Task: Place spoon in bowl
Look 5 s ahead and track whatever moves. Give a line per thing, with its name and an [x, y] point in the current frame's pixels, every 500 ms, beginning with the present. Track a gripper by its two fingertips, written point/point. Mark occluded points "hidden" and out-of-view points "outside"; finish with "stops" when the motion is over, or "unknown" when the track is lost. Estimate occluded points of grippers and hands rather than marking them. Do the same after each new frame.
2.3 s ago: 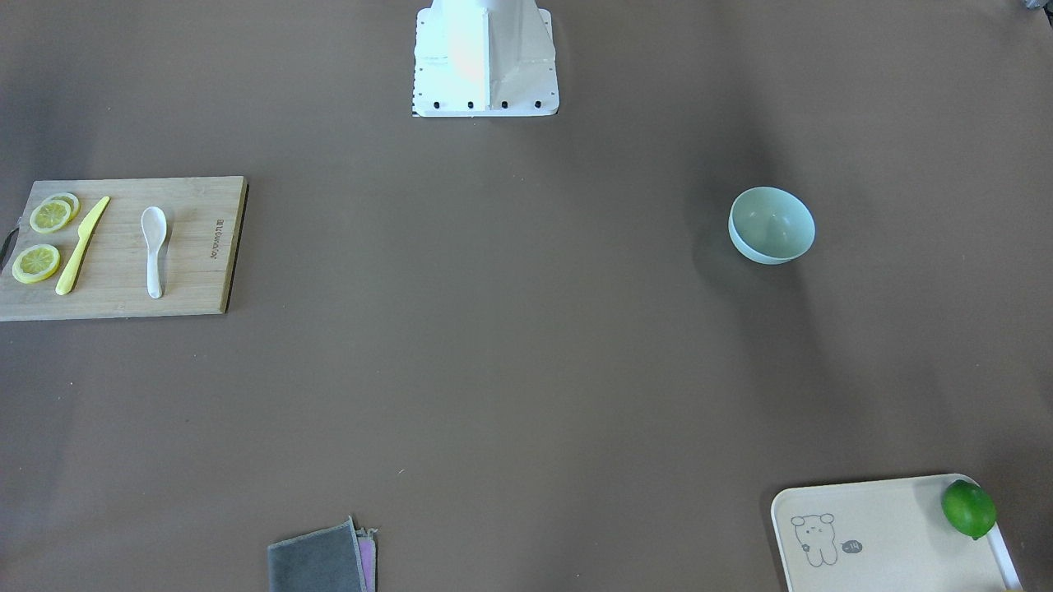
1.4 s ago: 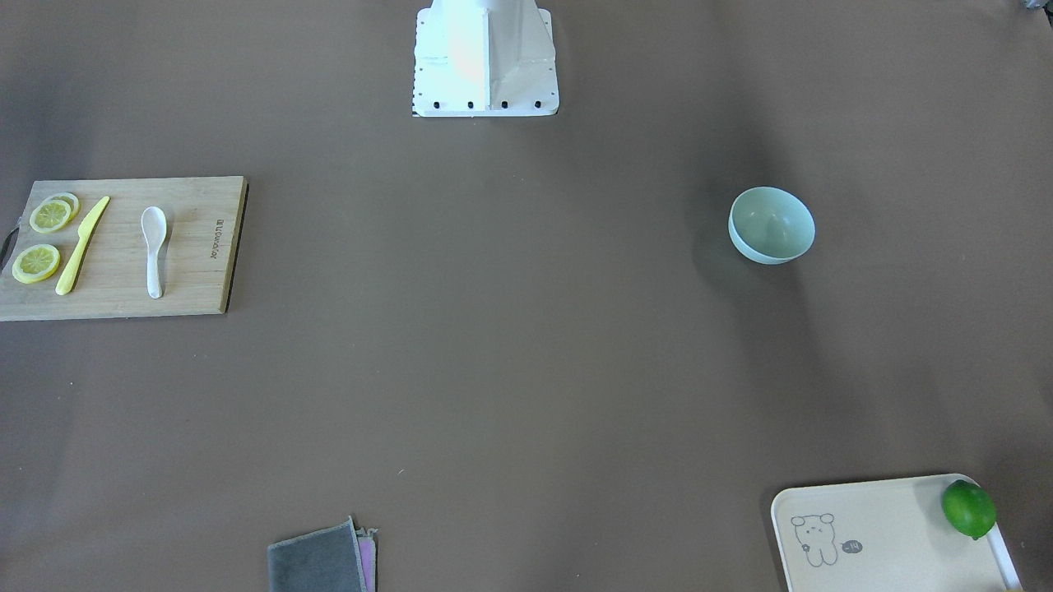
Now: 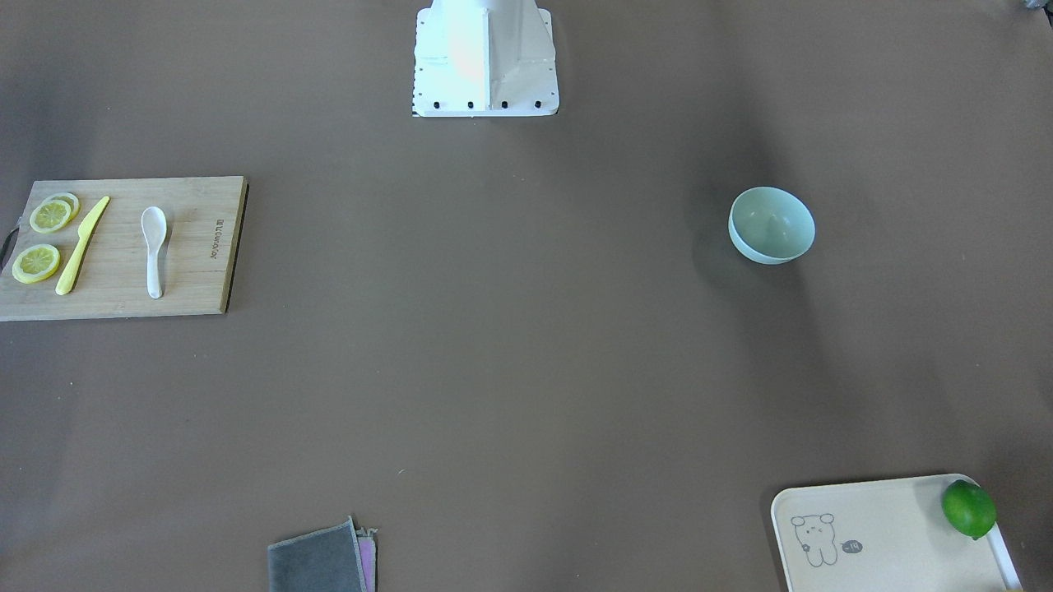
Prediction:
light green bowl: [772, 225] [772, 225] [772, 225] [772, 225] [772, 225] [772, 225] [772, 225] [772, 225] [772, 225] [759, 223] [727, 219]
robot's left gripper: outside outside outside outside/[1016, 227] [928, 254]/[878, 234] [858, 245]/[812, 228] [838, 236]/[793, 220] [832, 234]/[796, 223] [822, 240]/[790, 229] [796, 240]/[794, 239] [759, 236]/[757, 235]

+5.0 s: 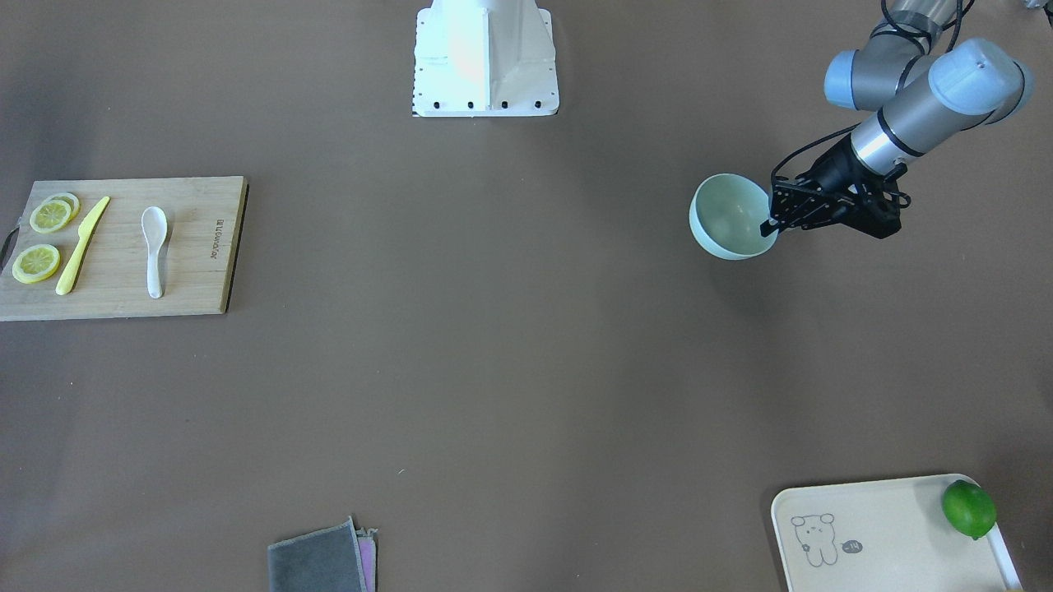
light green bowl: [734, 217] [632, 238] [530, 259] [501, 275] stops
robot's left gripper: [765, 234]/[763, 233] [670, 258]/[667, 258] [569, 265]/[566, 265] [545, 272]/[542, 272] [545, 276]/[532, 276] [573, 272]/[526, 268] [676, 291]/[615, 286] [724, 307]/[660, 301] stops
robot's right gripper: outside outside outside outside outside outside [83, 223]/[14, 239] [154, 258]/[94, 275] [175, 263]/[120, 279] [181, 262]/[129, 277] [170, 269]/[153, 274]

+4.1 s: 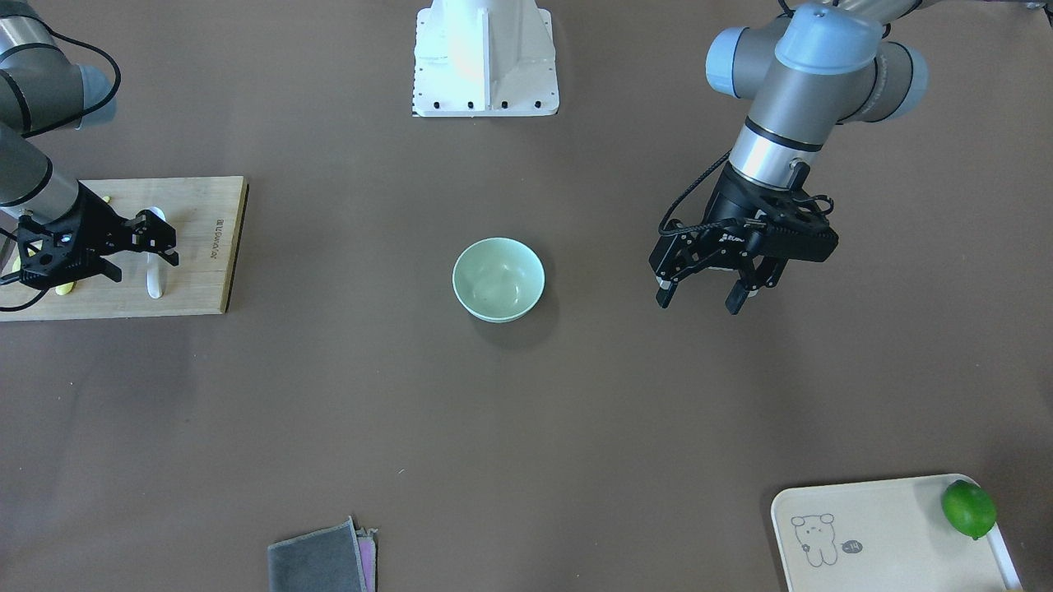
white spoon: [155, 247] [152, 248] [149, 249] [180, 257] [242, 269] [321, 278] [411, 284] [492, 290] [494, 293] stops
robot's left gripper: [728, 310]/[665, 303] [726, 308]/[663, 301] [726, 308]/[662, 301] [744, 310]/[679, 300] [880, 319]/[810, 303] [976, 320]/[904, 305] [988, 323]/[917, 310] stops
robot's right gripper: [177, 262]/[124, 278] [180, 262]/[131, 276] [168, 270]/[157, 273] [154, 275]/[143, 278] [219, 300]/[207, 303] [382, 304]/[369, 306] [482, 315]/[469, 317] [502, 308]/[490, 309] [508, 302]/[496, 304] [506, 309]/[495, 311] [520, 306]/[482, 311]

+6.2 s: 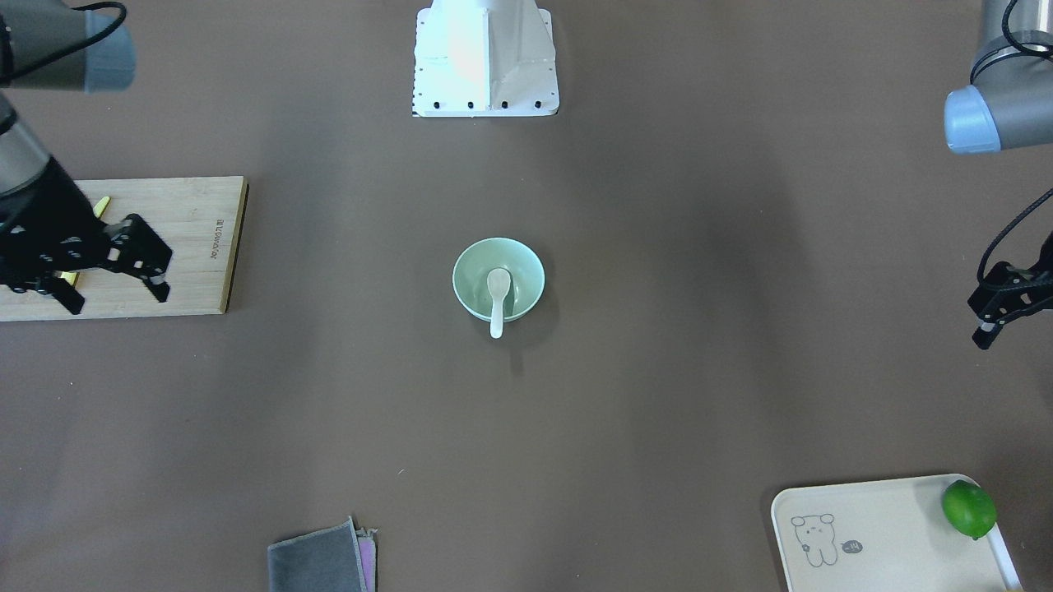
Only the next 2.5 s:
robot's left gripper: outside/[982, 345] outside/[1012, 335] outside outside outside outside
robot's right gripper: [164, 297]/[84, 308] outside outside outside stops

